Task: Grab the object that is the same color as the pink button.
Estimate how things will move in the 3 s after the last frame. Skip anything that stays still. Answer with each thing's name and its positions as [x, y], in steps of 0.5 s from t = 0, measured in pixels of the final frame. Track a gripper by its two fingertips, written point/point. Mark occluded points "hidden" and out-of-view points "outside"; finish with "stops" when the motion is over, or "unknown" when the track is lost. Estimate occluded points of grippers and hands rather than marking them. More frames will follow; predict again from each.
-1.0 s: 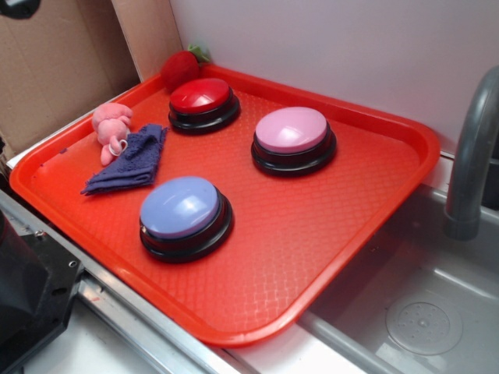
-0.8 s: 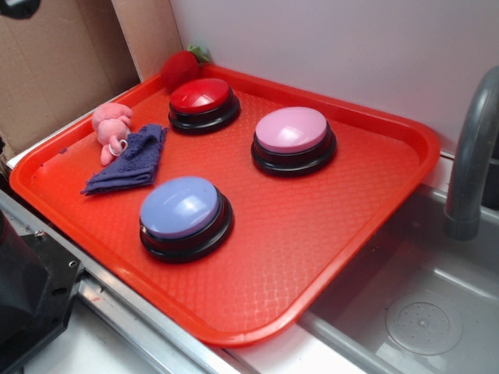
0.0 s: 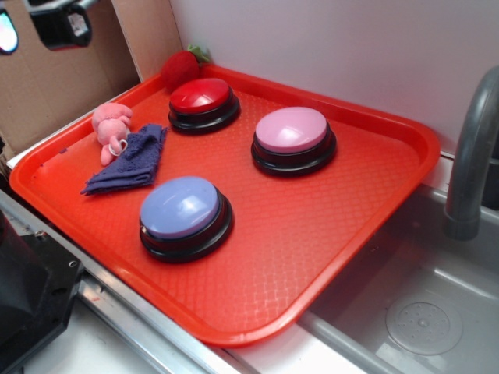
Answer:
pink plush toy: [111, 131] [111, 131] [111, 131] [110, 131] [104, 124] [99, 97] [113, 62]
robot's right gripper: [12, 54]/[71, 49] [39, 93]/[99, 80] [71, 125]/[123, 106] [97, 147]/[141, 126] [100, 146]/[129, 133] [92, 103]/[123, 96] [135, 69]/[167, 73]

